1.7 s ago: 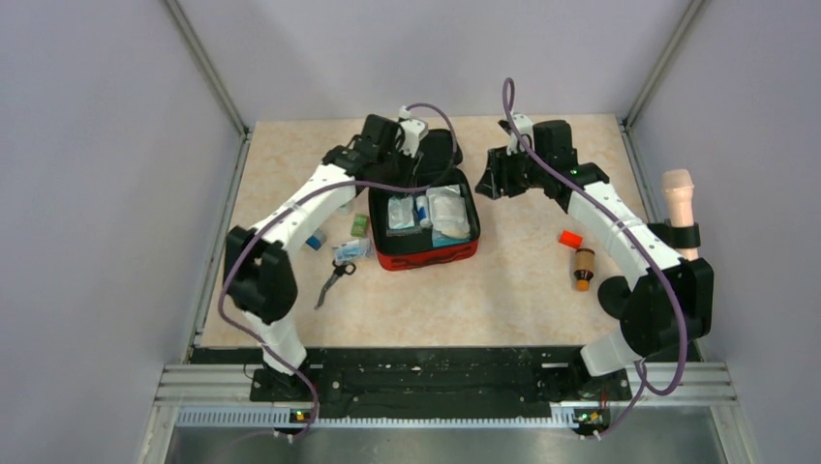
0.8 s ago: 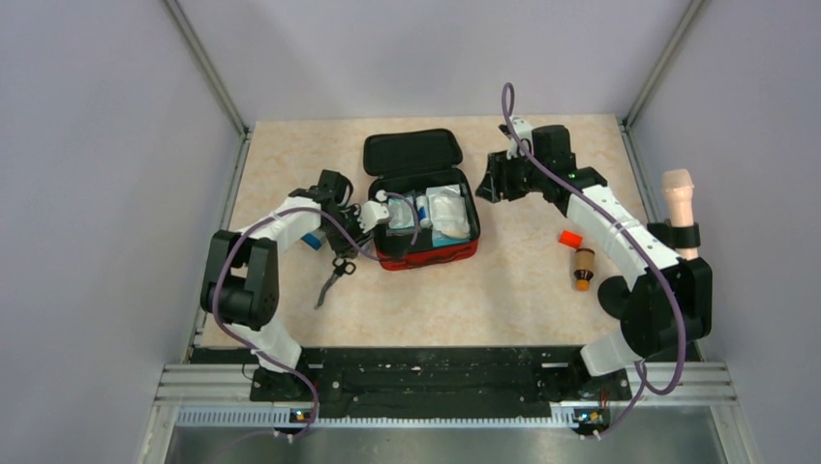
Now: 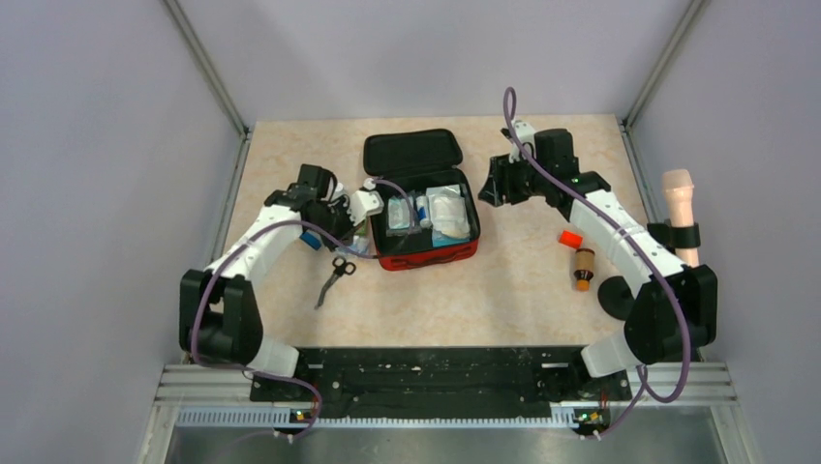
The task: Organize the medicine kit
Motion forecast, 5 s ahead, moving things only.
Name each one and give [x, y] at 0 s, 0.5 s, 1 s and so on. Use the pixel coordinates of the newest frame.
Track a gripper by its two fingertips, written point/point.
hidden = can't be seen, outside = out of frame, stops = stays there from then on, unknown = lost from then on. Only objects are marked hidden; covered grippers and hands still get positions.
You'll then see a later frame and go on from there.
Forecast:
clear and blue packet: [353, 247] [353, 247] [352, 244] [370, 227] [388, 220] [396, 220] stops
robot's left gripper: [351, 244]/[351, 244] [345, 236]/[355, 260] [350, 244]/[350, 244] [365, 225]/[365, 225] [400, 210]/[400, 210] [377, 192]/[398, 217] [337, 149]/[368, 175] [290, 161]/[325, 165] [312, 175]/[336, 175] [324, 184]/[342, 184] [335, 189]/[345, 190]

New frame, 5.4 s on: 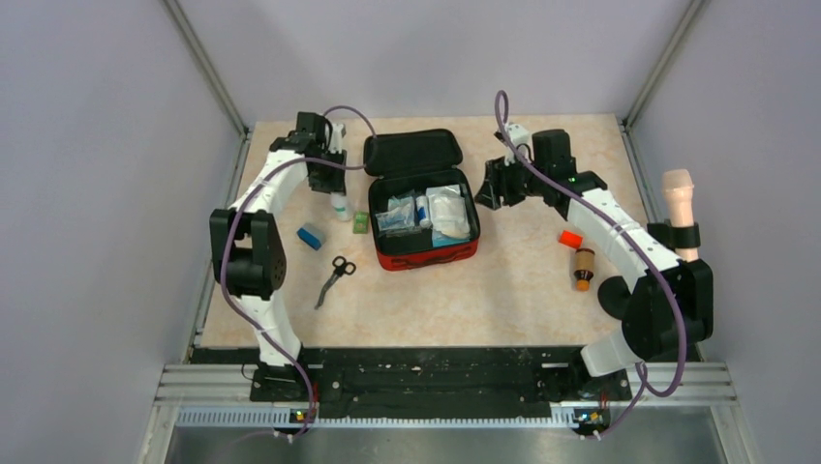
small white bottle: [340, 205] [377, 184] [399, 173] [398, 176] [397, 179] [401, 197] [410, 228] [411, 242] stops
robot's left gripper: [336, 193]/[344, 193] [374, 162]/[380, 162] [385, 162]/[389, 161] [387, 170]/[391, 169] [387, 170]/[391, 169] [381, 173]/[390, 171] [330, 167]/[346, 163] [329, 177]/[345, 174] stops
robot's right gripper: [476, 198]/[491, 191] [431, 194]/[437, 173] [396, 201]/[399, 180] [395, 184]/[400, 156] [394, 188]/[397, 167] [401, 193]/[402, 177] [420, 240]/[416, 227] [416, 251]/[411, 239] [407, 248]/[401, 231] [419, 211]/[422, 195] [513, 198]/[535, 191]

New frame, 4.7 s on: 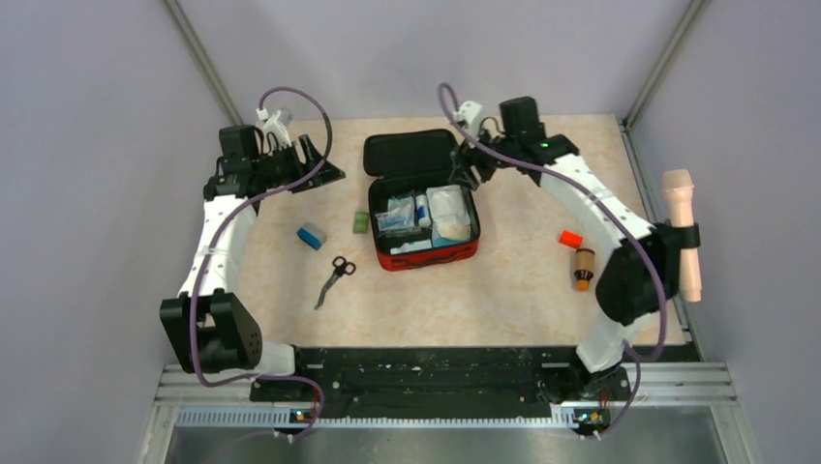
brown bottle with orange cap: [584, 268] [584, 268] [584, 268] [583, 268] [577, 265] [513, 225] [438, 199] [416, 220] [406, 230] stops
robot's left gripper: [328, 178]/[343, 173] [325, 177]/[341, 171] [324, 182]/[340, 176] [324, 183]/[340, 177] [324, 183]/[340, 177] [325, 185]/[340, 179] [320, 189]/[336, 184] [309, 198]/[325, 190] [308, 202]/[323, 193] stops
robot's right gripper: [449, 181]/[460, 165] [533, 219]/[552, 217] [561, 240]/[598, 246] [573, 258]/[598, 265] [577, 262]/[589, 265] [505, 218]/[517, 217] [431, 204]/[435, 192] [401, 232]/[400, 219] [401, 233]/[400, 221] [404, 243]/[402, 222] [414, 181]/[423, 164]

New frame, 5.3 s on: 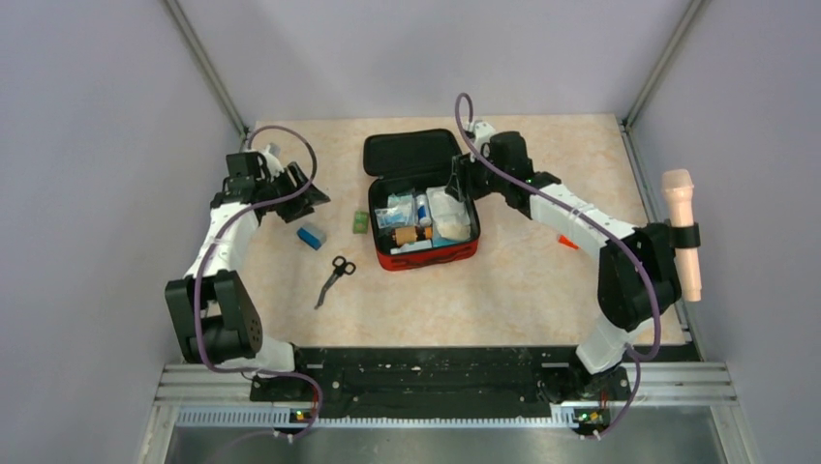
red medicine case with black lid: [421, 200] [424, 200] [434, 203] [450, 198] stops
clear and blue packet: [395, 217] [398, 219] [411, 224] [436, 221] [444, 219] stops
small white bottle: [410, 247] [415, 248] [434, 252] [467, 244] [477, 241] [477, 241] [477, 241] [477, 241] [477, 241] hidden hidden
brown bottle with orange cap: [410, 235] [414, 236] [430, 239] [459, 233] [468, 231] [468, 231] [468, 231] [468, 231] [468, 231] hidden hidden
robot's left gripper: [315, 209]/[329, 199] [371, 214]/[387, 210] [396, 214]/[412, 216] [381, 187]/[400, 190] [326, 239]/[346, 244] [310, 288]/[326, 297] [314, 289]/[326, 297] [315, 301]/[318, 303] [317, 304]/[317, 304] [327, 298]/[327, 298] [331, 297]/[331, 297]
robot's right gripper: [448, 188]/[462, 182] [476, 221]/[489, 219] [495, 216]/[496, 215] [519, 193]/[527, 190] [462, 187]/[473, 177] [453, 197]/[464, 187] [453, 197]/[464, 187] [453, 197]/[464, 187] [435, 208]/[441, 193] [431, 254]/[426, 240] [417, 271]/[410, 260]

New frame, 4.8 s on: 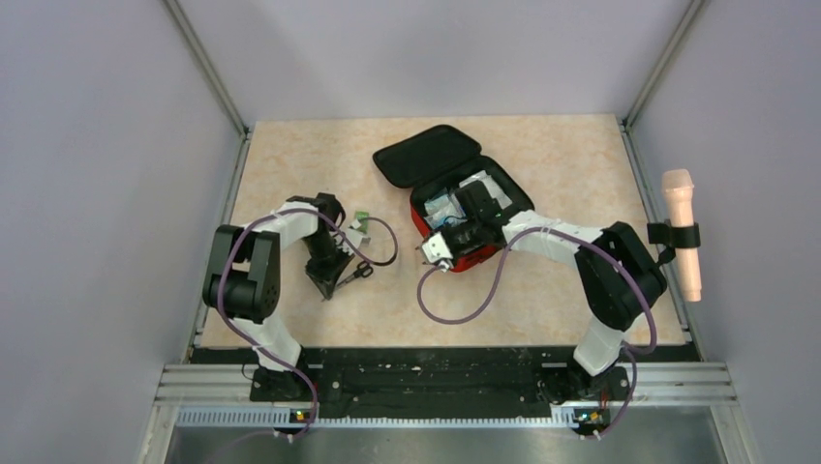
red medicine case with black lid: [455, 196] [455, 196] [455, 196] [455, 196] [455, 196] [455, 196] [455, 196] [455, 196] [455, 195] [454, 190] [452, 177]
black-handled scissors: [350, 277] [350, 276] [353, 276] [357, 276] [365, 270] [399, 235] [440, 191] [470, 215] stops
robot's left gripper: [330, 297]/[330, 297] [331, 297]/[331, 297] [331, 297]/[331, 297] [339, 299]/[339, 299] [340, 296]/[341, 297] [362, 208]/[374, 208] [368, 181]/[379, 164] [385, 179]/[389, 161] [382, 162]/[383, 146] [380, 145]/[381, 133] [381, 122]/[382, 120]
robot's right gripper: [422, 262]/[416, 250] [409, 278]/[402, 266] [383, 278]/[377, 266] [377, 273]/[371, 261] [371, 264]/[371, 263] [416, 230]/[416, 229] [464, 196]/[465, 194] [488, 219]/[489, 218] [496, 229]/[497, 227] [494, 224]/[494, 222] [492, 219]/[492, 218]

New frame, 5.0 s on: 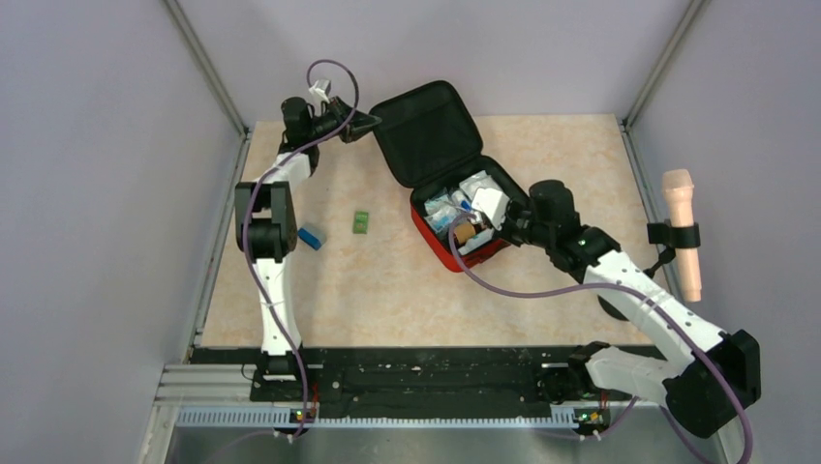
red medicine case with black lid: [452, 177] [453, 179] [450, 184] [437, 196] [422, 211] [422, 216] [423, 224] [428, 228] stops
clear and blue packet: [444, 219] [447, 224] [444, 230] [425, 240] [398, 251] stops
small white bottle: [477, 241] [486, 244] [483, 253] [452, 270] [408, 289] stops
brown bottle with orange cap: [468, 231] [474, 235] [470, 243] [446, 255] [414, 269] [413, 274] stops
black-handled scissors: [472, 218] [475, 203] [470, 226] [445, 244] [421, 234] [430, 187] [441, 139] [452, 140] [455, 144] [456, 154] [458, 167]
robot's left gripper: [382, 122]/[382, 120] [386, 130]/[387, 129] [381, 150]/[382, 150] [387, 142]/[390, 144] [392, 143]/[394, 144] [391, 151]/[393, 152] [395, 165]/[398, 168] [400, 168]/[404, 172] stops
robot's right gripper: [492, 219]/[492, 218] [506, 205]/[506, 204] [497, 231]/[497, 230] [463, 258]/[463, 257] [434, 260]/[434, 259] [448, 176]/[448, 175] [468, 136]/[468, 135] [479, 146]/[479, 144] [479, 150]/[479, 148] [482, 153]/[482, 151] [485, 171]/[485, 170]

